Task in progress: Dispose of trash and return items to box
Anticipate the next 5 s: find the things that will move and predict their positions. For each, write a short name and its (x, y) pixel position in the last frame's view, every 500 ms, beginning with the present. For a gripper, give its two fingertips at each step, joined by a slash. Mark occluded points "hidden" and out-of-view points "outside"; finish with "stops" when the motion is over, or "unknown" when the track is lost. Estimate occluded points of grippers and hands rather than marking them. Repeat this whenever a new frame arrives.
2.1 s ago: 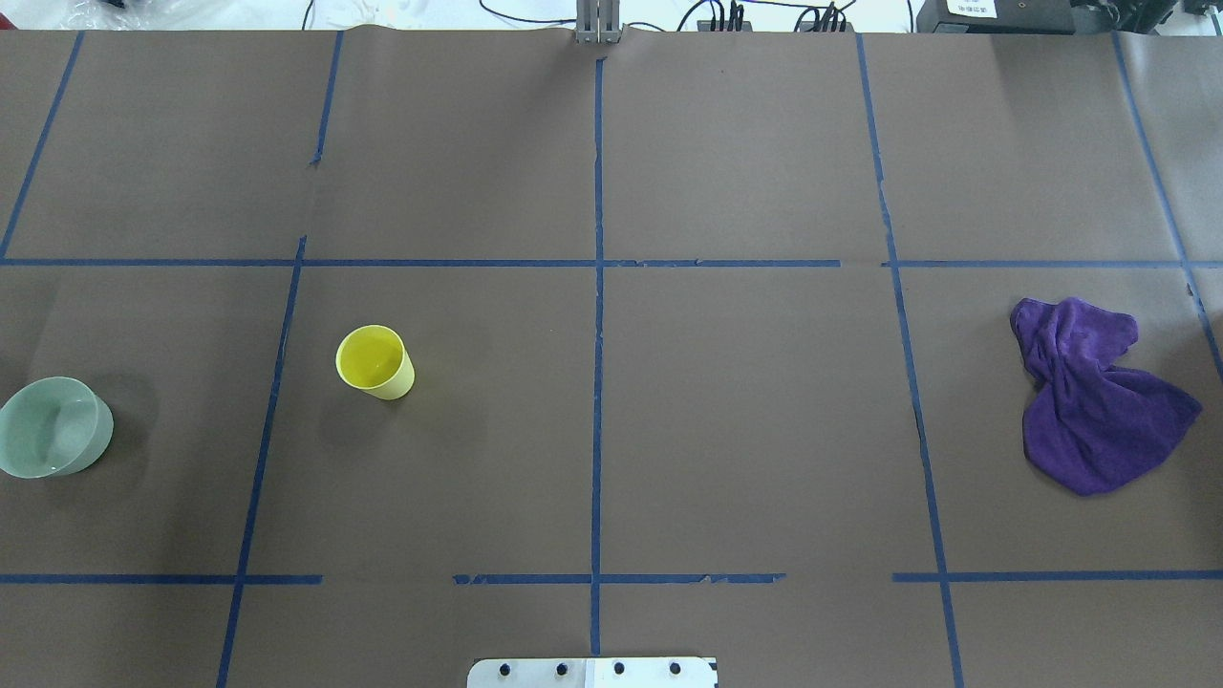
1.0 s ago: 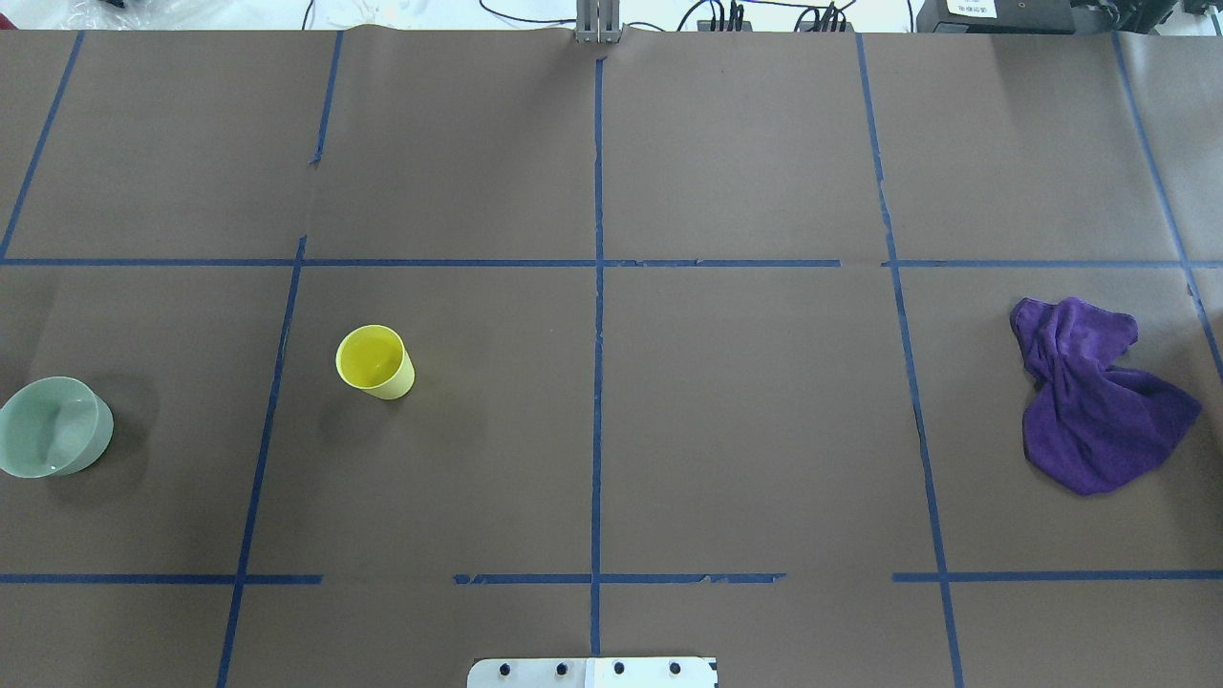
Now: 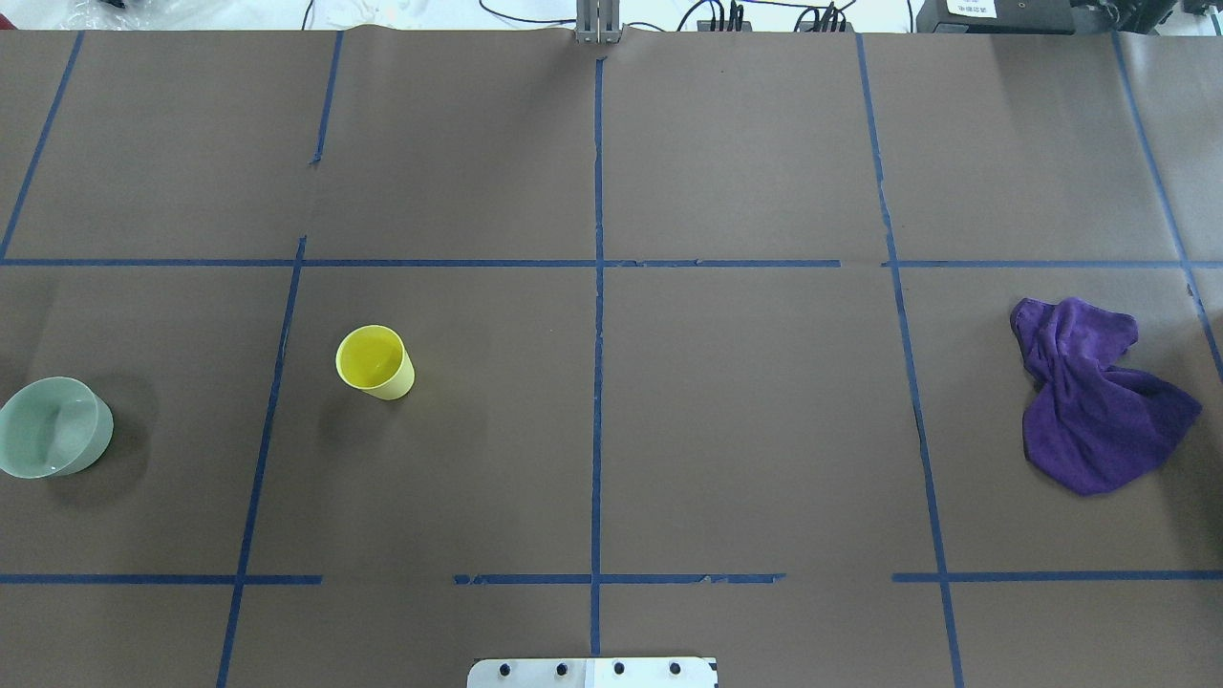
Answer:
yellow cup: (375, 361) (375, 361) (375, 361) (375, 361) (375, 361) (375, 361) (376, 360) (378, 358) (301, 288) hidden hidden
robot's left gripper: outside (80, 102)/(136, 141) (59, 191)/(117, 215) (92, 238)/(156, 253) (222, 280)/(290, 282) (293, 330)/(360, 327) (328, 354)/(374, 349) (346, 355)/(354, 354) (290, 294)/(292, 294) (79, 200)/(81, 202) outside

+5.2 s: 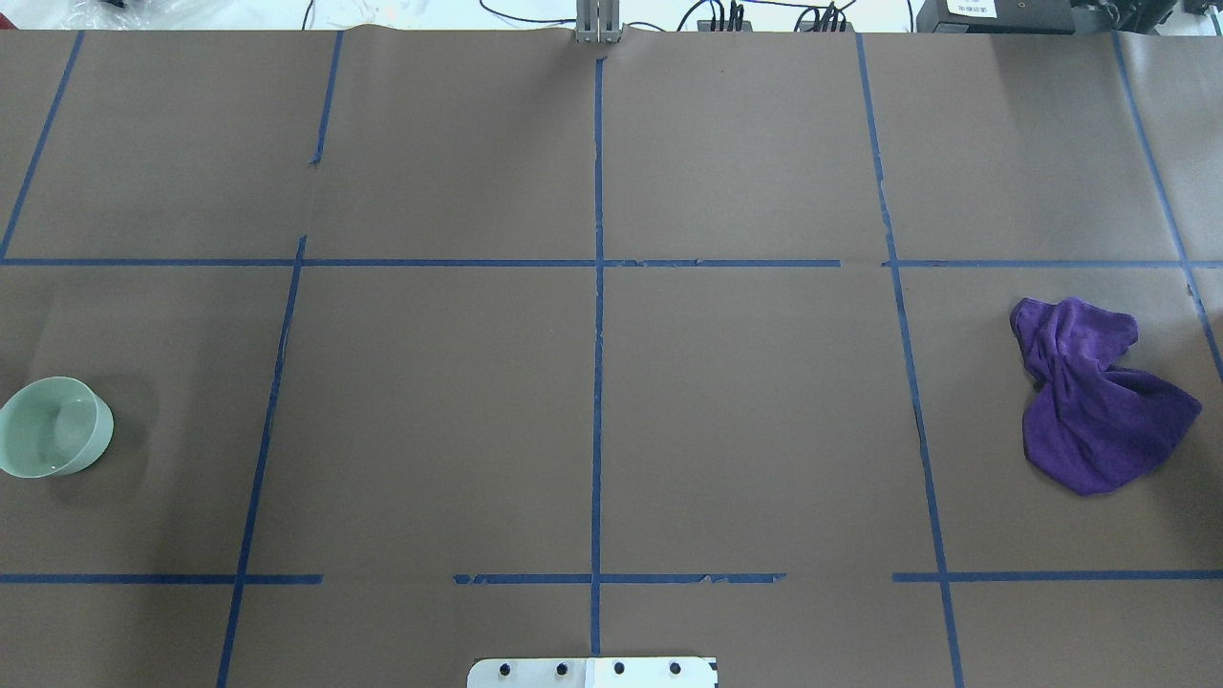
robot's right gripper: outside outside outside outside outside outside outside (1208, 258)/outside (1100, 362)/(1164, 343) (1084, 394)/(1137, 372) (1103, 387)/(1116, 380)

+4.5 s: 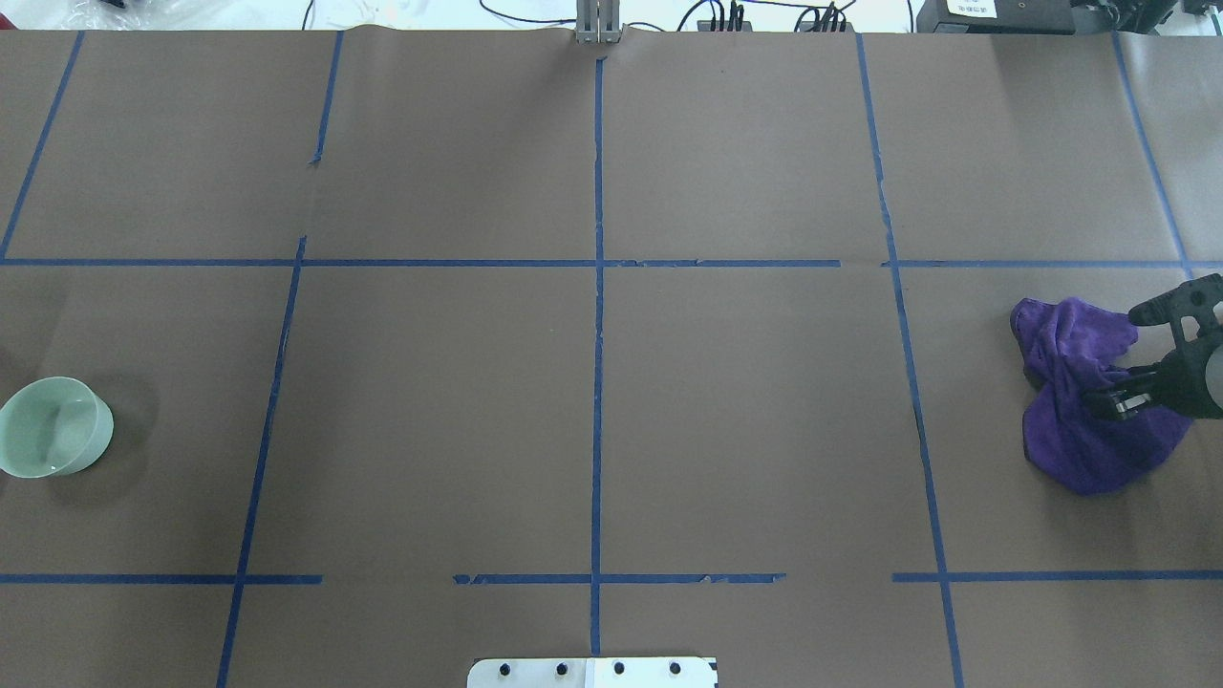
purple cloth: (1099, 396) (1101, 389) (1134, 364) hidden hidden hidden hidden hidden hidden hidden hidden
robot's left gripper: outside outside outside outside outside outside outside outside outside/(37, 370) (2, 375)/(56, 399) (32, 392)/(67, 409)
robot's right gripper: (1085, 394)/(1136, 372) (1105, 385)/(1113, 381) (1172, 343)/(1174, 342) outside outside outside outside outside stops

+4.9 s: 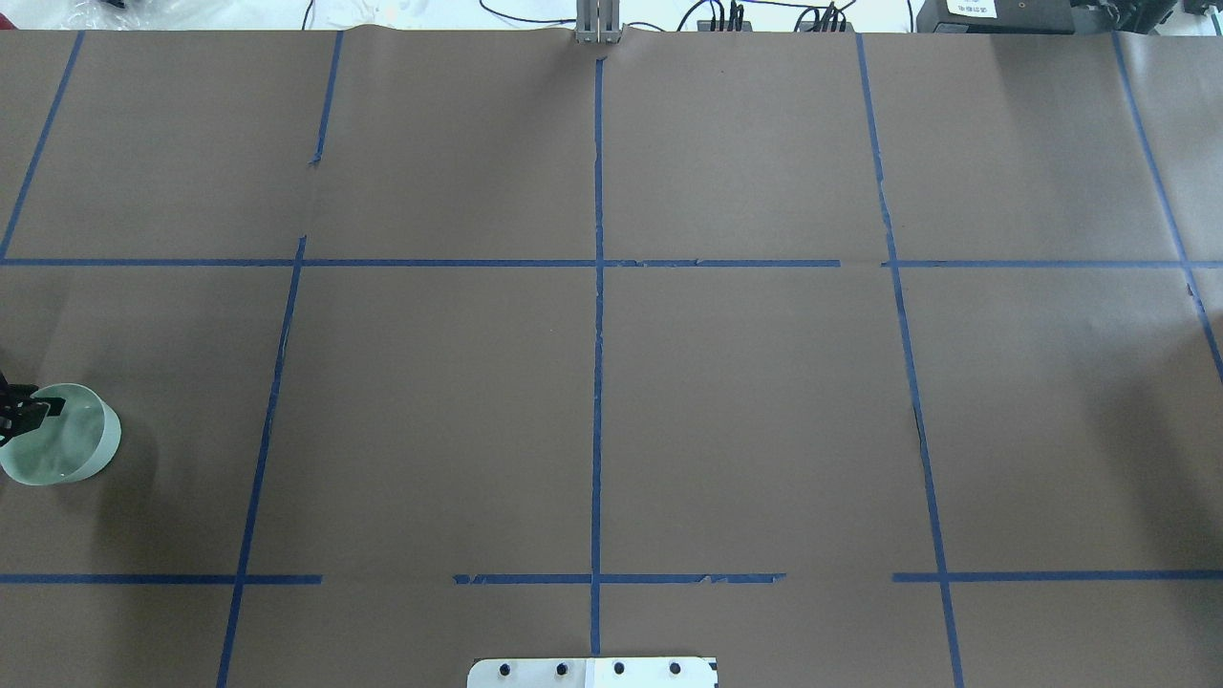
pale green bowl: (59, 434) (40, 421) (21, 409) hidden hidden hidden hidden hidden hidden hidden hidden
robot's left gripper: (31, 391)/(66, 408) (64, 401)/(65, 401) (26, 400)/(27, 401) outside outside outside outside outside outside outside outside

